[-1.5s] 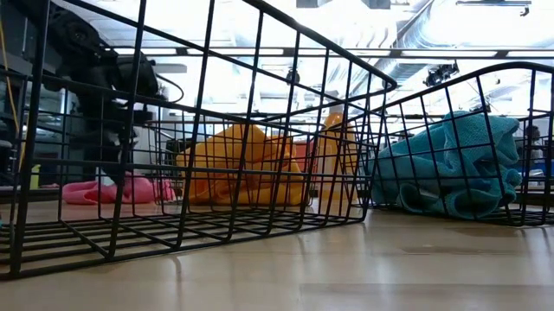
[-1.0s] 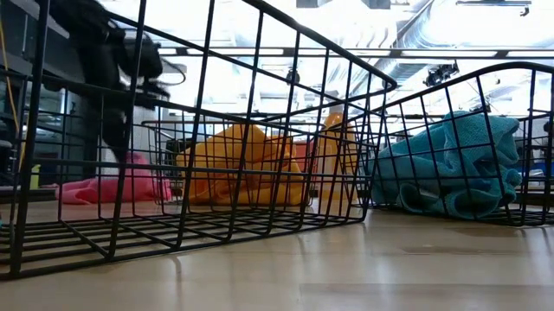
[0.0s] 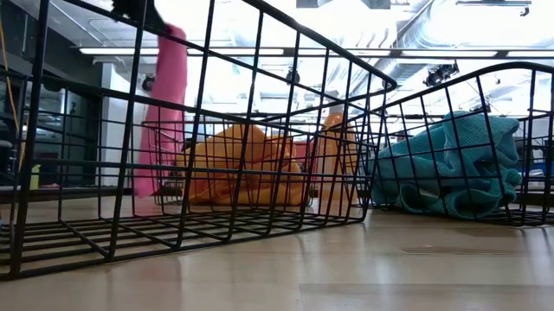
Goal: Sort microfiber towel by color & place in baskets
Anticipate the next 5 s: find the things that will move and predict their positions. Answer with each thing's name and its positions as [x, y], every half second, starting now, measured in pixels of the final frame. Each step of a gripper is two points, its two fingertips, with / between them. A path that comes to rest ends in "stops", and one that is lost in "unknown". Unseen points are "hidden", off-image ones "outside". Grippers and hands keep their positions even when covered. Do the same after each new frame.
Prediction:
pink microfiber towel: [161, 117] [154, 75] [147, 34] [187, 38] [299, 112] [187, 143] [117, 170] stops
robot's left gripper: [168, 34]/[168, 34] outside outside outside outside outside outside outside outside outside outside

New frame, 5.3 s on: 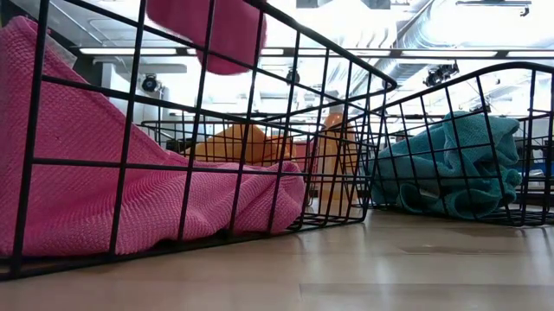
pink microfiber towel: [215, 19] [186, 91] [183, 114] [180, 137] [177, 160] stops
teal microfiber towel: hidden hidden hidden hidden hidden hidden hidden hidden [215, 12] [382, 37] [418, 90]
robot's left gripper: outside [211, 3]/outside outside outside outside outside outside outside outside outside [395, 57]/[409, 40]
robot's right gripper: outside outside outside outside outside outside outside/[371, 8] outside/[373, 10] outside outside outside

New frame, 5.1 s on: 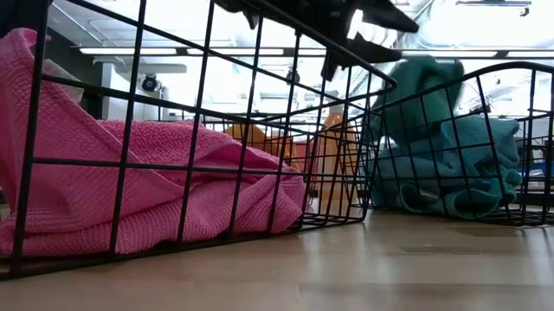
teal microfiber towel: [418, 102] [431, 135] stops
robot's left gripper: [396, 57]/[411, 33] [318, 9]/outside outside [160, 43]/[160, 43] [160, 56]/[160, 56] [160, 56]/[160, 56] [160, 56]/[160, 56] [160, 56]/[160, 56] [160, 56]/[160, 56] [160, 56]/[160, 56] [147, 55]/[147, 55]
robot's right gripper: outside outside outside outside outside outside [430, 26]/[430, 26] [429, 75]/[429, 75] [422, 93]/[422, 93] [426, 109]/[426, 109] [426, 109]/[426, 109]

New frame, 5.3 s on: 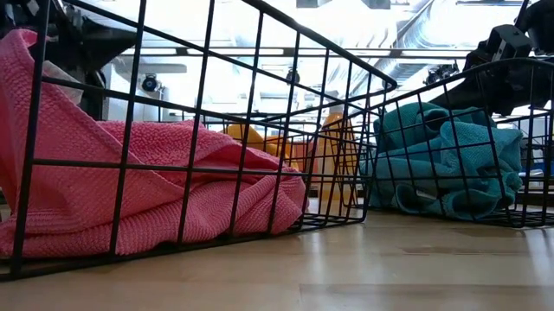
robot's left gripper: [139, 41]/[139, 41] [140, 48]/[140, 48] [144, 81]/[144, 81] [128, 70]/[128, 70] stops

